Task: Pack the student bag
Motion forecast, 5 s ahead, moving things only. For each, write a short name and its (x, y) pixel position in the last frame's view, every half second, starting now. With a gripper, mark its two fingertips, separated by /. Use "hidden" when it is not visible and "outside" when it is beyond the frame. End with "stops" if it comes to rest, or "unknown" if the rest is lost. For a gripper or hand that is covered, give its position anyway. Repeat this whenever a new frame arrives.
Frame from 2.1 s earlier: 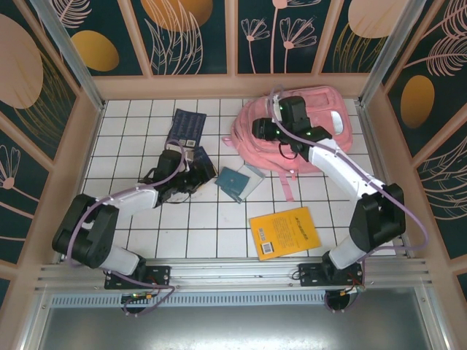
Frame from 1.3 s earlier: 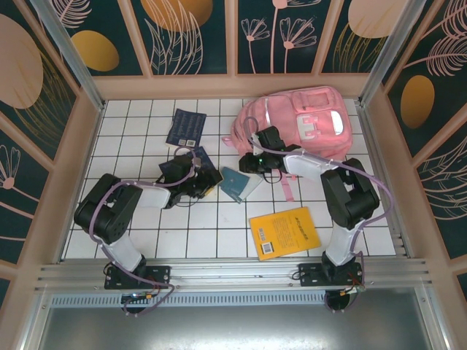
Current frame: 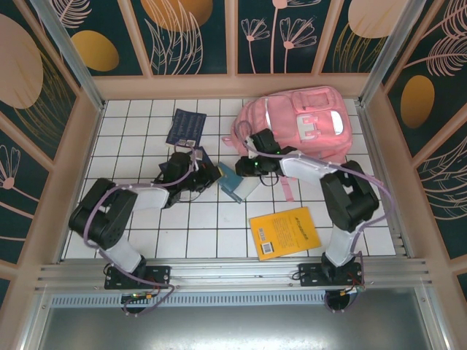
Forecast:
pink backpack: (292, 131) (292, 131) (292, 131) (292, 131) (292, 131) (287, 133) (283, 134) (279, 136) stops
small teal wallet: (229, 177) (227, 160) (226, 162) (224, 163) (223, 165) (227, 152) (231, 139) (234, 126) hidden hidden hidden
robot's left gripper: (221, 175)/(222, 174) (220, 157)/(221, 156) (218, 155)/(219, 155) (218, 159)/(219, 158) (217, 161)/(219, 161) (212, 158)/(213, 157) (213, 145)/(214, 144) (229, 124)/(230, 123) (268, 132)/(269, 131) (287, 144)/(296, 135) (246, 135)/(257, 124)
robot's right gripper: (238, 171)/(242, 171) (269, 112)/(278, 114) (268, 112)/(276, 115) (263, 119)/(265, 120) (259, 121)/(262, 122) (261, 119)/(262, 119) (280, 95)/(280, 95) (285, 97)/(285, 97) (284, 96)/(284, 96) (284, 96)/(284, 96) (291, 95)/(291, 95)

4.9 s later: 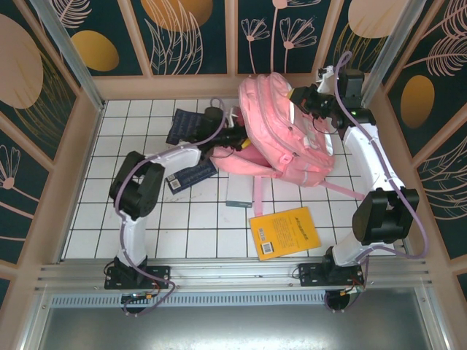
pink backpack: (278, 135) (285, 125) (288, 128) (292, 134) stops
robot's left gripper: (254, 139)/(264, 128) (210, 126)/(226, 115) (200, 145)/(218, 135) (186, 162)/(206, 152) (184, 166)/(204, 157) (184, 166)/(204, 157) (184, 174)/(203, 164) (194, 186)/(212, 174) (203, 189)/(221, 180) (210, 187)/(225, 179) (214, 187)/(226, 178)
robot's right gripper: (289, 95)/(289, 96) (302, 90)/(302, 90) (290, 96)/(300, 99) (261, 145)/(262, 145) (257, 196)/(257, 196) (249, 202)/(249, 202) (229, 188)/(231, 188) (247, 182)/(255, 183) (251, 186)/(258, 187) (247, 187)/(252, 188) (249, 185)/(253, 187)

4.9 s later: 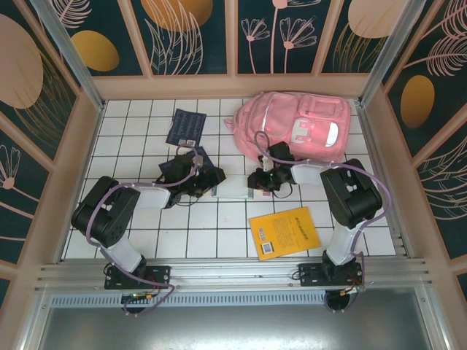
pale grey calculator: (233, 187) (238, 182) (240, 179) (240, 179) (242, 177) (242, 176) (240, 178) (238, 179) (236, 180) (232, 186) (231, 185)
robot's left gripper: (214, 186)/(226, 177) (218, 179)/(226, 172) (223, 175)/(228, 168) (221, 178)/(229, 167) (223, 176)/(229, 165) (228, 170)/(231, 161) (238, 185)/(244, 177) (232, 189)/(242, 180) (229, 191)/(240, 182) (228, 193)/(234, 187) (224, 192)/(233, 185)

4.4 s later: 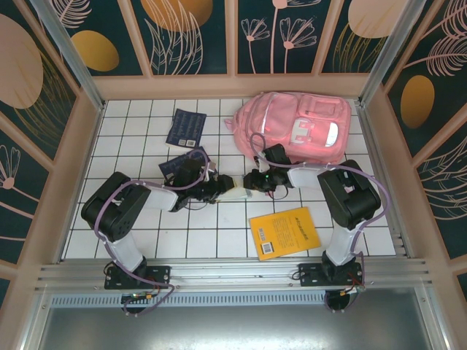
pink backpack: (292, 131) (292, 131) (292, 131) (292, 131) (292, 132) (292, 134) (292, 135) (292, 135) (289, 136) (285, 138) (283, 139)
pale grey calculator: (233, 187) (231, 185) (229, 184) (228, 182) (223, 172) (219, 162) (215, 152) (214, 153) (223, 149) (233, 144) hidden
robot's left gripper: (228, 194)/(236, 186) (225, 192)/(234, 184) (224, 191)/(230, 186) (224, 188)/(226, 186) (213, 160)/(216, 159) (208, 158)/(211, 158) (207, 158)/(210, 158) (207, 160)/(210, 159) (204, 154)/(206, 154) (217, 138)/(219, 137) (252, 144)/(253, 142)
robot's right gripper: (244, 186)/(249, 187) (244, 186)/(248, 187) (243, 186)/(248, 187) (245, 180)/(252, 181) (279, 109)/(290, 114) (264, 110)/(272, 116) (262, 110)/(267, 113) (262, 117)/(262, 117) (270, 106)/(270, 106) (283, 107)/(283, 107) (281, 104)/(282, 104)

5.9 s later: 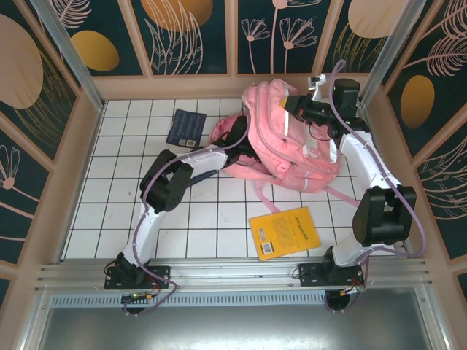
pink backpack: (282, 139) (276, 143) (270, 146) (276, 137) (286, 128) (285, 147) (290, 150) stops
yellow book: (285, 233) (285, 233) (285, 233) (285, 233) (285, 233) (285, 233) (285, 233) (285, 233) (269, 225) (238, 210) (232, 206)
robot's left gripper: (278, 154)/(290, 146) (249, 145)/(261, 135) (222, 150)/(237, 140) (234, 157)/(249, 148) (212, 141)/(229, 133) (204, 146)/(221, 139) (203, 151)/(221, 145) (201, 158)/(220, 152) (196, 158)/(215, 150) (188, 161)/(207, 152) (193, 202)/(212, 193)
robot's right gripper: (281, 103)/(281, 103) (283, 105)/(283, 105) (268, 111)/(269, 111) (285, 88)/(285, 88) (280, 92)/(281, 92) (264, 121)/(264, 121) (282, 121)/(294, 122) (264, 212)/(264, 212) (261, 228)/(261, 228) (215, 197)/(215, 197) (230, 174)/(240, 172)

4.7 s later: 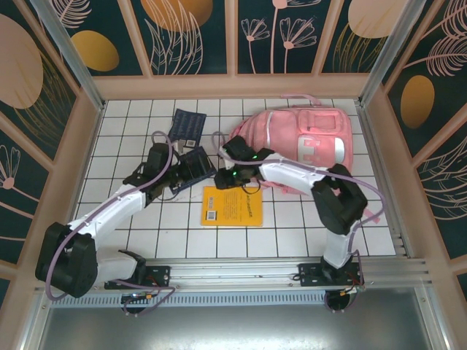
yellow book: (232, 206) (232, 206) (234, 202) (238, 203) (236, 206) (227, 207) (224, 203) (225, 200) (225, 190) (221, 171) (212, 143)
robot's left gripper: (188, 173)/(208, 164) (191, 203)/(209, 195) (183, 203)/(203, 193) (195, 209)/(213, 199) (202, 208)/(219, 197) (210, 204)/(225, 191) (221, 201)/(231, 192) (217, 201)/(229, 192) (220, 197)/(221, 196) (213, 166)/(215, 165) (206, 146)/(207, 145)
robot's right gripper: (219, 185)/(225, 183) (217, 187)/(232, 180) (224, 185)/(235, 180) (238, 189)/(251, 188) (242, 200)/(253, 199) (234, 206)/(244, 206) (234, 202)/(241, 204) (236, 201)/(241, 202) (239, 199)/(242, 200) (233, 170)/(246, 173) (231, 152)/(240, 158)

